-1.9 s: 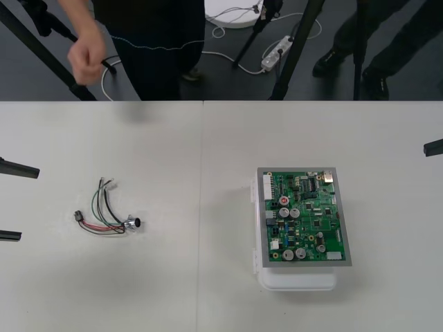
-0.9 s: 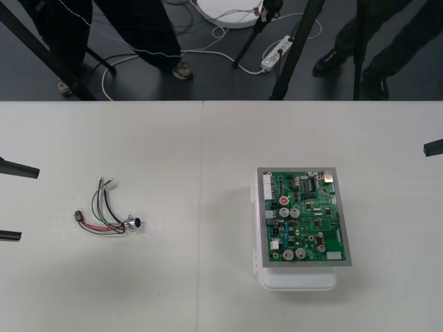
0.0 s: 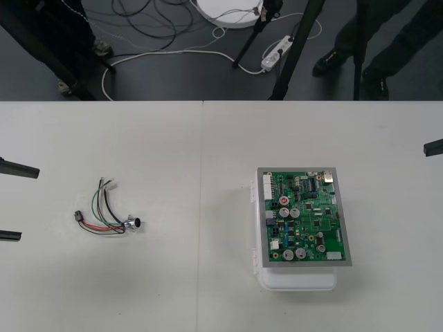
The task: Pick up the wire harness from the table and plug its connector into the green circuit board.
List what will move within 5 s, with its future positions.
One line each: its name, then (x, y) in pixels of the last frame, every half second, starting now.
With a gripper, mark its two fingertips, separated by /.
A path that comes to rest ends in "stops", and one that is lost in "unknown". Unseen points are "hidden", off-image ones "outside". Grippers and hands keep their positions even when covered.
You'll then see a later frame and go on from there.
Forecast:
robot's left gripper: (16, 235)/(33, 180) (16, 235)/(33, 180) (16, 235)/(33, 180) (16, 235)/(33, 180) (16, 235)/(33, 180) (16, 235)/(33, 180) (16, 235)/(33, 180) (16, 235)/(33, 180) (23, 245)/(41, 191) (23, 245)/(42, 192) (36, 261)/(70, 216)
robot's right gripper: outside/(424, 153) outside/(424, 153) outside/(424, 153) outside/(424, 153) outside/(424, 153) outside/(424, 153) outside/(424, 153) (439, 218)/(416, 162) outside/(426, 147) (435, 211)/(419, 152) (422, 227)/(415, 168)

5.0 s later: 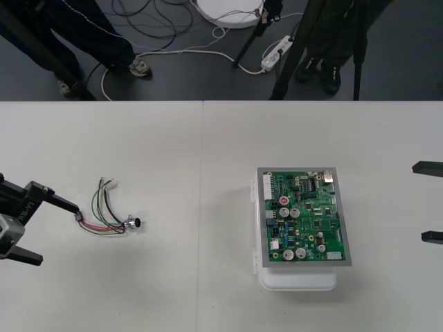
robot's left gripper: (36, 261)/(70, 216) (49, 237)/(79, 213) (75, 205)/(95, 210) (84, 184)/(98, 204) (91, 176)/(85, 221) (95, 196)/(86, 243) (99, 189)/(91, 231) (108, 198)/(102, 236) (112, 210)/(108, 245) (120, 205)/(120, 237) (124, 207)/(123, 240)
robot's right gripper: (422, 227)/(415, 168) (417, 234)/(410, 175) (407, 239)/(394, 181) (398, 224)/(390, 165) (389, 219)/(381, 164) (377, 230)/(368, 177) (375, 230)/(368, 177) (381, 232)/(373, 177) (382, 233)/(374, 179) stops

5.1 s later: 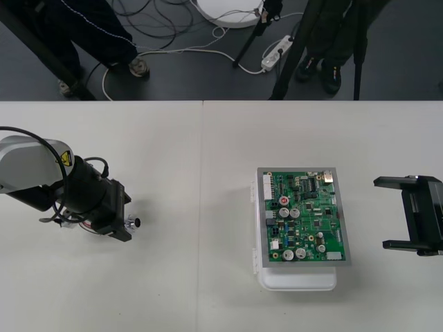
wire harness: (108, 212) (108, 212) (108, 212) (108, 212) (108, 212) (109, 212) (110, 212) (110, 213) (109, 211) (103, 204) (96, 206)
robot's left gripper: (124, 207)/(123, 240) (127, 208)/(125, 242) (126, 211)/(123, 245) (131, 216)/(128, 249) (131, 215)/(128, 249) (129, 217)/(128, 241) (127, 226)/(126, 237) (129, 228)/(129, 238) (127, 221)/(128, 231) (124, 210)/(125, 219) (120, 195)/(125, 199)

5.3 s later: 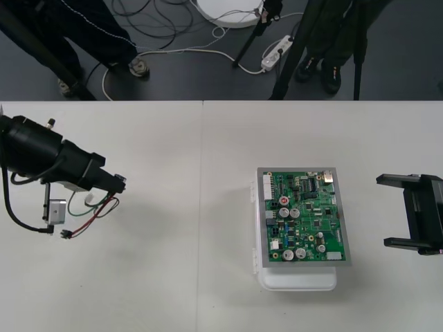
wire harness: (93, 207) (72, 220) (73, 228) (97, 227) (128, 220) (151, 212) (169, 204) (195, 197) (215, 174) (226, 156) (228, 147)
robot's left gripper: (113, 192)/(118, 192) (82, 190)/(88, 185) (82, 200)/(88, 189) (102, 203)/(105, 188) (125, 198)/(125, 182) (136, 193)/(132, 177) (153, 188)/(147, 174) (171, 187)/(165, 173) (187, 170)/(178, 158) (196, 157)/(186, 147) (196, 149)/(185, 139)
robot's right gripper: (385, 234)/(378, 180) (384, 234)/(378, 179) (383, 235)/(379, 179) (383, 235)/(378, 179) (383, 235)/(379, 179) (383, 235)/(379, 179) (383, 235)/(378, 179) (383, 233)/(379, 177) (382, 232)/(377, 174) (387, 222)/(372, 162) (375, 189)/(361, 131)

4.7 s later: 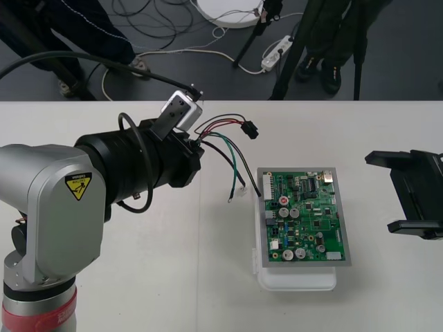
wire harness: (228, 150) (228, 145) (229, 142) (233, 139) (235, 137) (235, 137) (235, 137) (236, 137) (239, 134) (239, 133) (242, 132)
robot's left gripper: (196, 154)/(186, 143) (196, 149)/(185, 139) (196, 148)/(185, 138) (200, 147)/(189, 137) (201, 146)/(190, 136) (202, 146)/(190, 136) (203, 146)/(191, 136) (204, 145)/(192, 136) (206, 143)/(195, 133) (207, 142)/(195, 133) (213, 147)/(189, 128)
robot's right gripper: (390, 218)/(369, 158) (366, 181)/(357, 125) (329, 164)/(332, 119) (293, 128)/(319, 98) (276, 132)/(310, 112) (239, 133)/(276, 115) (233, 121)/(270, 105) (232, 114)/(270, 100) (241, 110)/(262, 102) (250, 107)/(254, 105) (250, 106)/(255, 104)

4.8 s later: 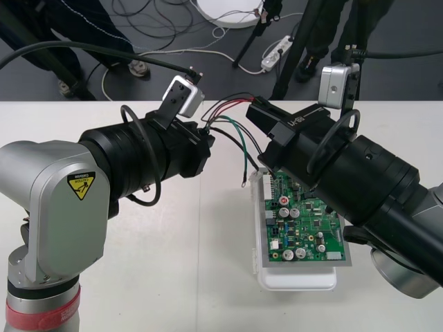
wire harness: (239, 132) (248, 131) (257, 130) (272, 139) (296, 163) (303, 174) (296, 173) (283, 177) (269, 178) (256, 179) (247, 178)
robot's left gripper: (207, 143)/(194, 132) (220, 151)/(184, 122) (228, 162)/(195, 130) (227, 185)/(202, 144) (217, 207)/(204, 151) (229, 208)/(223, 137) (231, 193)/(224, 130) (238, 199)/(233, 134) (244, 206)/(239, 140) (244, 207)/(240, 141) (247, 204)/(243, 137)
robot's right gripper: (250, 106)/(254, 105) (250, 106)/(255, 104) (250, 109)/(254, 106) (280, 122)/(283, 117) (323, 148)/(323, 142) (336, 166)/(336, 159) (317, 163)/(318, 155) (304, 165)/(305, 156) (289, 162)/(290, 154) (272, 168)/(273, 160) (256, 163)/(258, 155)

